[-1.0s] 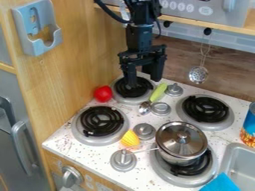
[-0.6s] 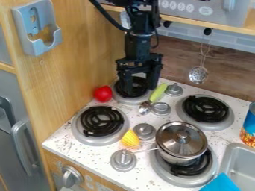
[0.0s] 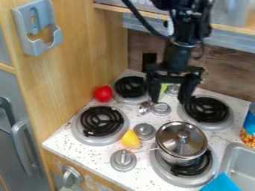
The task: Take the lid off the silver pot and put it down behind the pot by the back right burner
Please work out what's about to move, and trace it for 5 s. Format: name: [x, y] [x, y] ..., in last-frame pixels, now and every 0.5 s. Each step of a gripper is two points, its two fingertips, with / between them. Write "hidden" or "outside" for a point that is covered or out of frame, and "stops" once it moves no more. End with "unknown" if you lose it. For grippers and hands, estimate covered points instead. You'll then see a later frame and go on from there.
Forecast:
silver pot lid: [182, 140] [182, 140] [182, 140] [182, 140] [182, 140] [182, 140] [182, 140] [184, 138] [191, 124] [196, 115] [201, 111]
black robot gripper: [155, 102]/[183, 104] [166, 118]/[198, 120] [170, 131]/[201, 132] [172, 136]/[202, 139] [172, 138]/[202, 141] [172, 139]/[202, 141] [176, 142]/[194, 144] [179, 139]/[189, 141] [185, 126]/[195, 127] [190, 116]/[200, 117] [195, 112]/[205, 113]

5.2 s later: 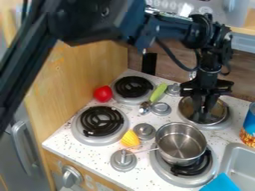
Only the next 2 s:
silver pot lid: [203, 110] [206, 107] [200, 113] [193, 117] [190, 119]
black robot gripper: [198, 111]/[207, 112] [201, 108]/[210, 109] [194, 114]/[204, 115] [188, 115]/[201, 116] [184, 106]/[205, 104]

